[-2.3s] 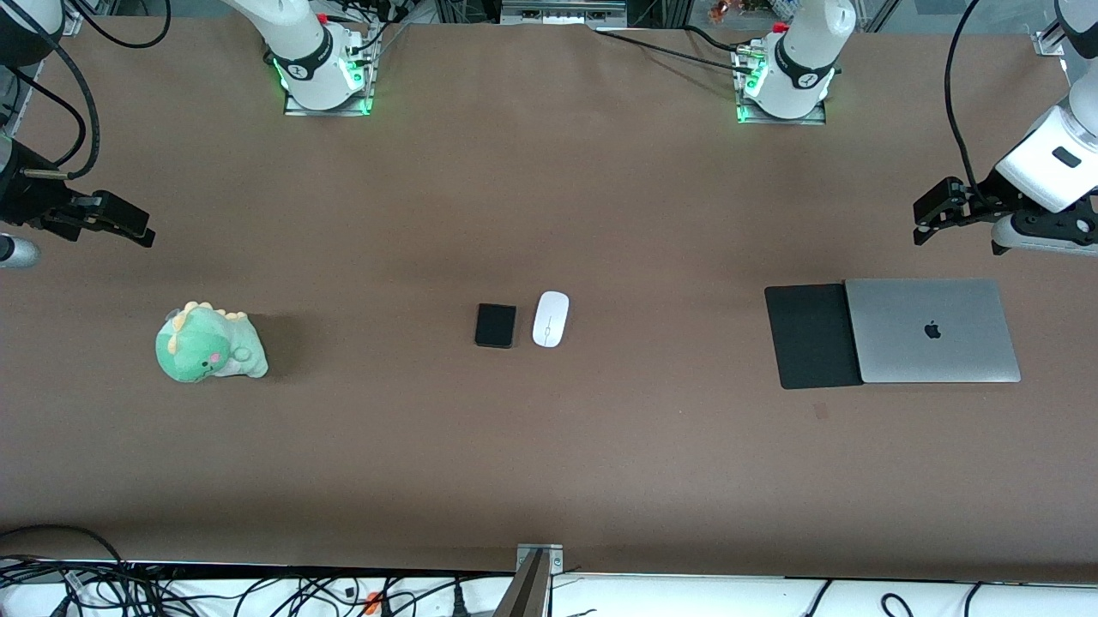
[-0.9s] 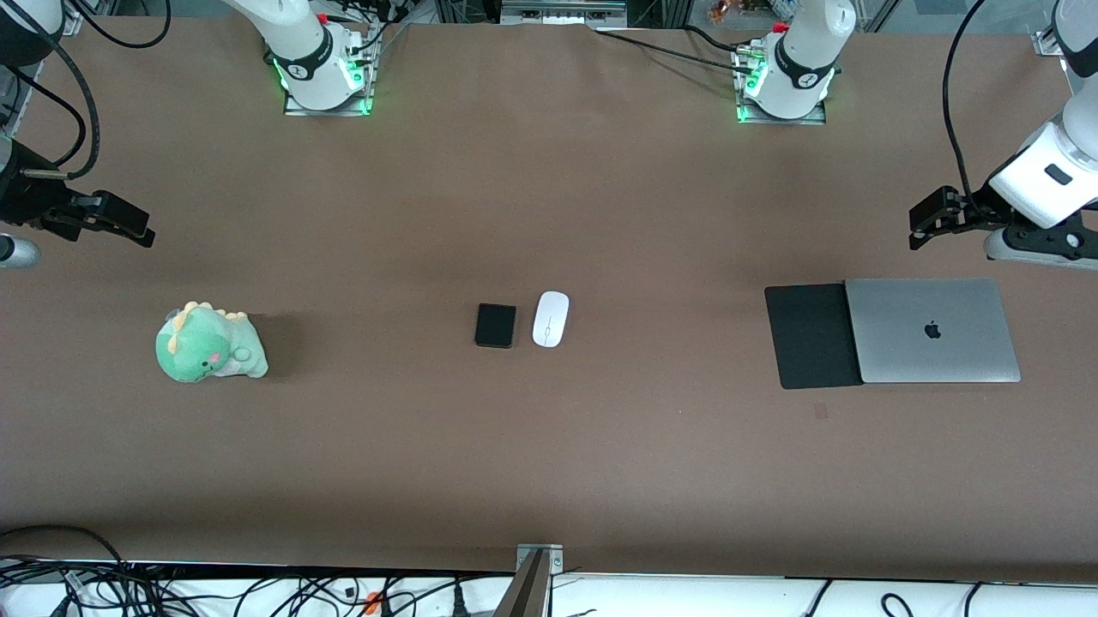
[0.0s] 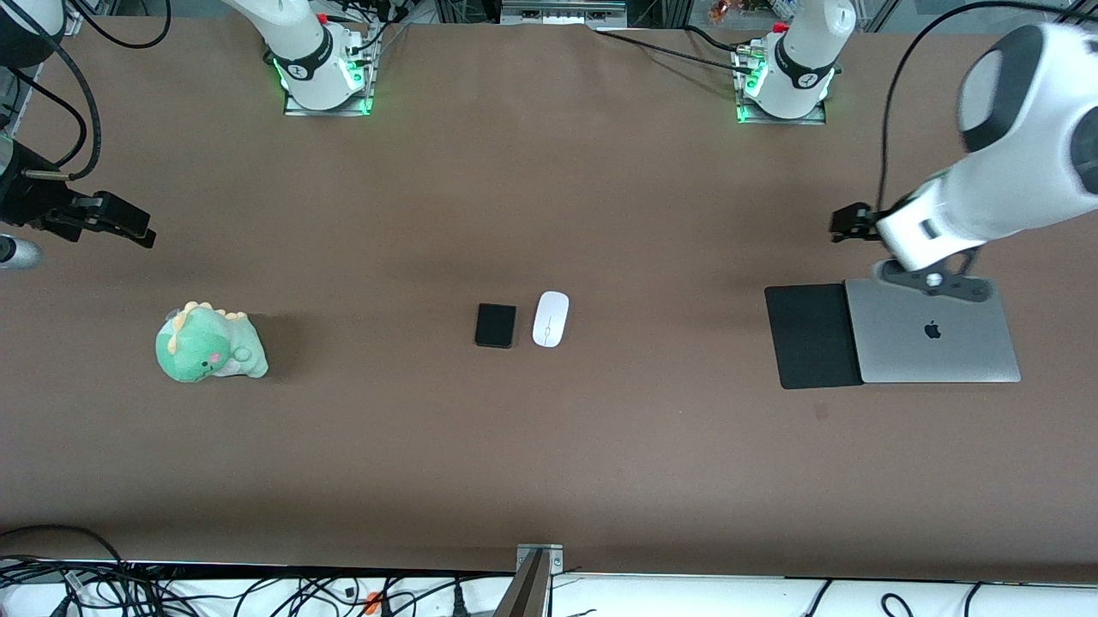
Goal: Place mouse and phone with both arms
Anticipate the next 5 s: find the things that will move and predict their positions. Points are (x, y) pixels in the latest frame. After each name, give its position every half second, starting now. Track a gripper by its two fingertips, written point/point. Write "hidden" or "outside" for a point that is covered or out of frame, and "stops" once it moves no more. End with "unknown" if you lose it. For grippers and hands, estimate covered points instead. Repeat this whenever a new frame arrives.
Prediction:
white computer mouse: (551, 319) (551, 319) (551, 319) hidden (551, 319) (551, 319) (570, 327) (652, 342) (778, 355) (813, 355) (816, 348)
robot's left gripper: (838, 236)/(898, 250) (712, 285)/(765, 300) (608, 313)/(657, 327) (542, 325)/(587, 336) (525, 315)/(568, 326) (528, 314)/(563, 324) (538, 327)/(566, 333) (632, 338)/(665, 340) (768, 362)/(803, 363) (816, 364)/(848, 363) (790, 349)/(818, 349)
robot's right gripper: (82, 236)/(149, 242) (83, 236)/(150, 242) (85, 238)/(151, 244) (85, 239)/(152, 245) (85, 239)/(152, 245) (85, 240)/(152, 245) (86, 240)/(152, 246) (106, 246)/(173, 250) (236, 300)/(295, 302) (369, 334)/(423, 337) (447, 331)/(495, 336)

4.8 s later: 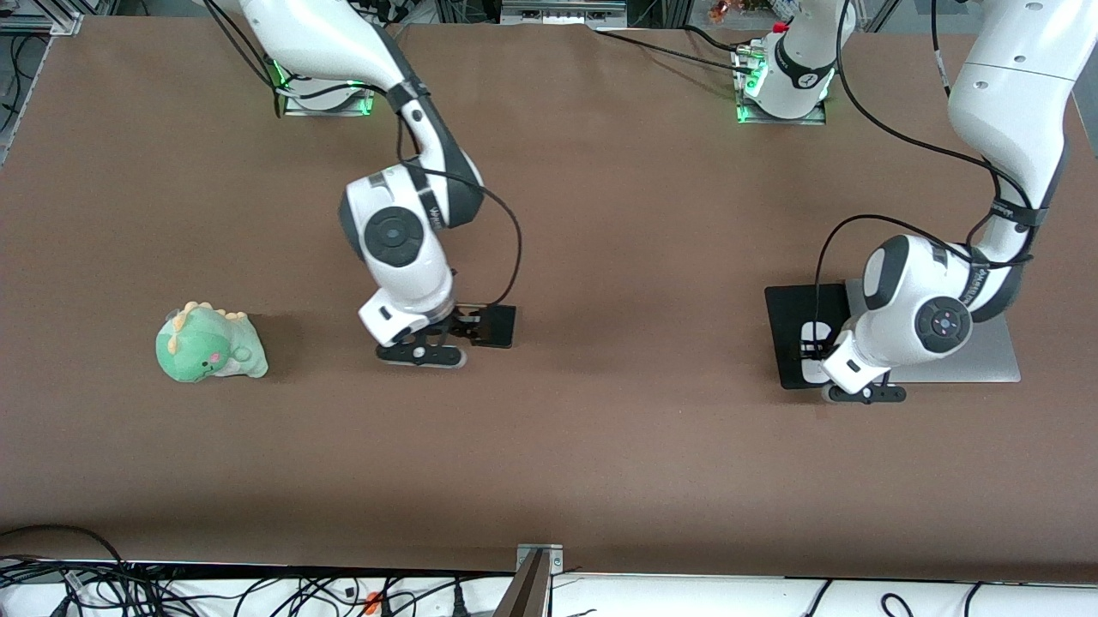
small black phone: (496, 326) (496, 326) (496, 326) (496, 326) (496, 326) (481, 331) (418, 351) (366, 350) (318, 348) stops
robot's left gripper: (797, 354)/(826, 354) (794, 344)/(822, 345) (801, 343)/(830, 344) (795, 340)/(835, 342) (807, 344)/(856, 347) (847, 324)/(907, 325) (899, 293)/(972, 298) (915, 259)/(989, 266) (910, 226)/(981, 233) stops
robot's right gripper: (422, 337)/(472, 341) (469, 326)/(515, 333) (476, 331)/(520, 337) (473, 331)/(517, 335) (475, 331)/(516, 334) (469, 329)/(505, 333) (390, 357)/(429, 357) (311, 364)/(349, 366) (302, 351)/(337, 354) (296, 352)/(340, 351) (273, 361)/(320, 359)

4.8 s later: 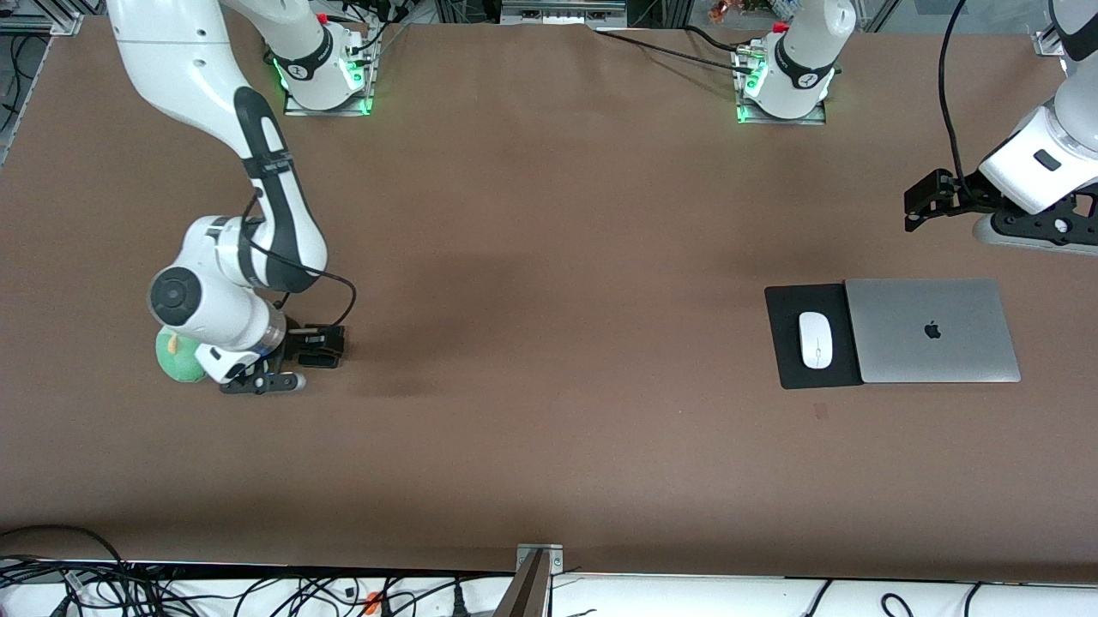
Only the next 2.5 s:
robot's right gripper: (291, 355)/(336, 353) (218, 345)/(268, 344) (103, 294)/(165, 292) (58, 246)/(127, 247) (50, 244)/(120, 245) (56, 252)/(124, 254)

